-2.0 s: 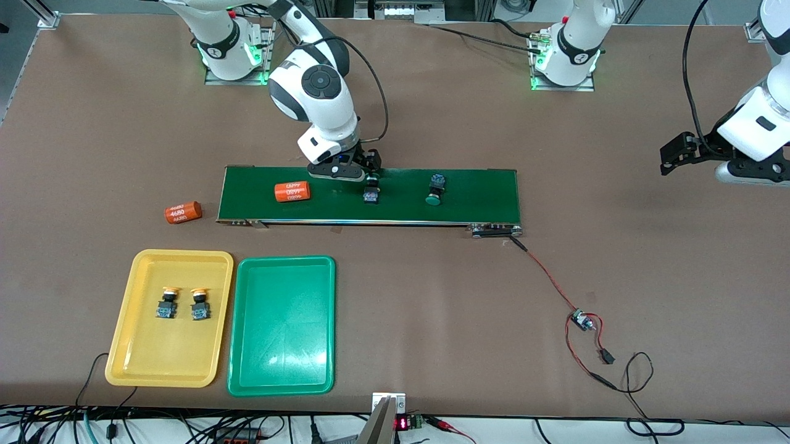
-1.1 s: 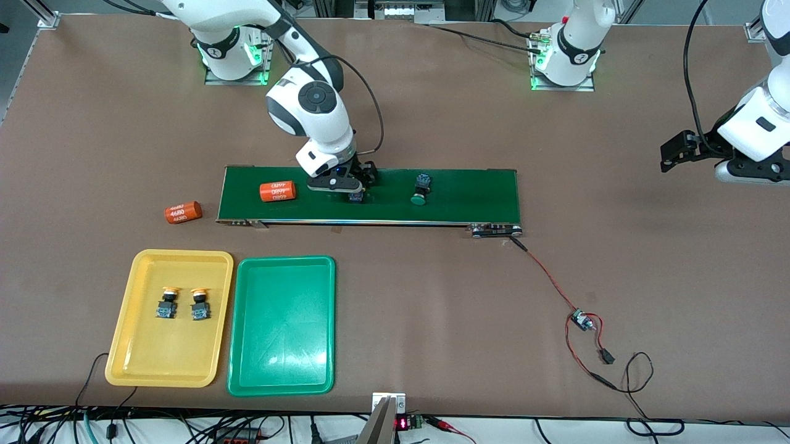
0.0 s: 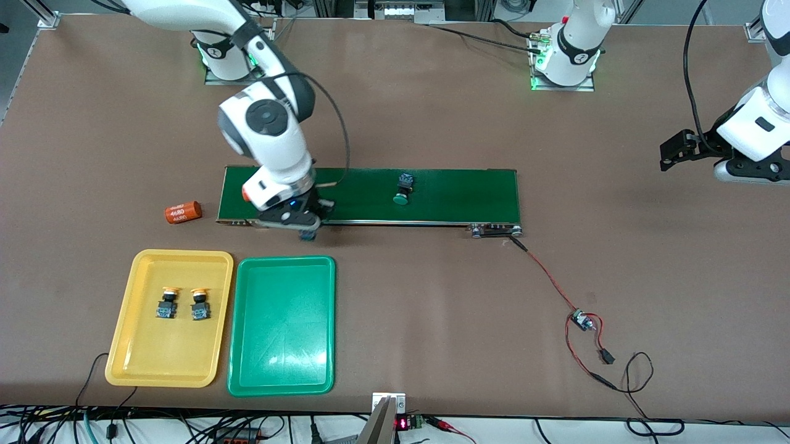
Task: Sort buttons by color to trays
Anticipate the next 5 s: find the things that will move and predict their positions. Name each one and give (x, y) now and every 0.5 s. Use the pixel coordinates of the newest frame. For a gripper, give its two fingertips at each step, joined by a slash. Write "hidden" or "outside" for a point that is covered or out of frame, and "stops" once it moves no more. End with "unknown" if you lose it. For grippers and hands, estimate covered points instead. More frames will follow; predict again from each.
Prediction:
green push button: (309, 228) (268, 272) (269, 292) stops
green push button: (404, 189) (396, 189) (389, 189) (380, 189) (373, 189) (364, 189) (356, 189) (348, 189) hidden hidden hidden
orange cylinder: (259, 191) (255, 190) hidden hidden (228, 190) (221, 190) (204, 192) (196, 190) (197, 187) stops
robot's right gripper: (304, 223)/(319, 225) (264, 273)/(279, 273) (266, 289)/(280, 289) (251, 290)/(284, 291) (284, 222)/(319, 226) (310, 185)/(344, 190) (321, 181)/(353, 188) (327, 183)/(358, 192) (332, 181)/(359, 189) (337, 184)/(351, 188) (324, 200)/(339, 203)

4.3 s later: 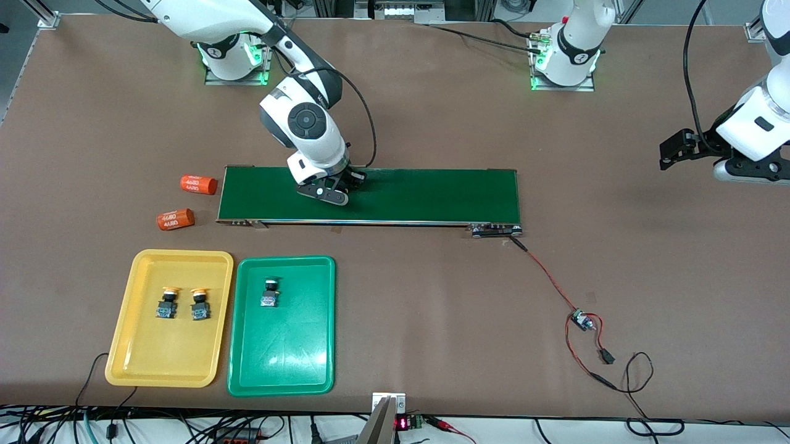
robot's right gripper: (336, 182)/(355, 187) (336, 187)/(349, 191) (297, 230)/(313, 232) (289, 285)/(304, 285) (288, 292)/(307, 291) (268, 293)/(302, 293) (201, 256)/(241, 258) (131, 218)/(177, 218) (96, 193)/(144, 193) (76, 185)/(122, 187) (62, 167)/(109, 170)

